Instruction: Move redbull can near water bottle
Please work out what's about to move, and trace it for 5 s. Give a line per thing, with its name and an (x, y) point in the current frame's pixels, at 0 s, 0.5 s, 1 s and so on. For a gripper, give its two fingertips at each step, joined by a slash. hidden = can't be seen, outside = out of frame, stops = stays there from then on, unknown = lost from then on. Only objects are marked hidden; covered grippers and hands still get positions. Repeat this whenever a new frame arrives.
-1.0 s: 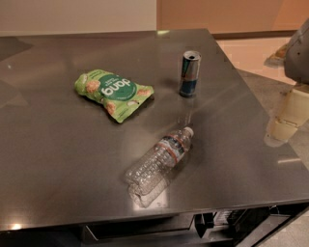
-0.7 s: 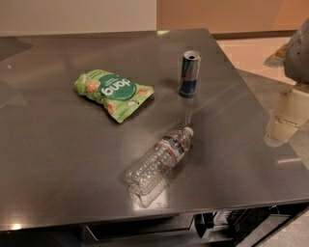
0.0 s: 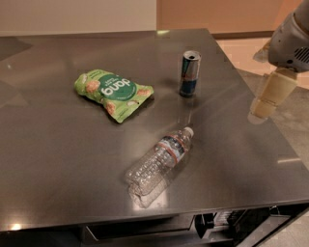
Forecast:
blue and silver Red Bull can: (190, 74) (190, 74) (190, 74) (190, 74) (190, 74) (190, 74) (190, 74) (187, 77) (180, 83) (175, 92) (169, 106)
robot gripper: (254, 120)/(254, 57) (235, 106)/(244, 54) (218, 96)/(234, 51) (204, 91)/(222, 49) (193, 86)/(211, 48) (188, 82)/(202, 47) (186, 77)/(196, 53) (184, 75)/(190, 58) (178, 80)/(182, 62) (173, 92)/(175, 71) (168, 108)/(168, 84)

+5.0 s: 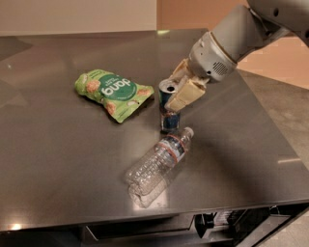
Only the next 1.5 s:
blue and silver Red Bull can: (169, 106) (165, 113) stops
robot gripper: (168, 108)/(168, 84) (164, 115)/(164, 90) (163, 117)/(164, 91) (171, 129)/(164, 81)

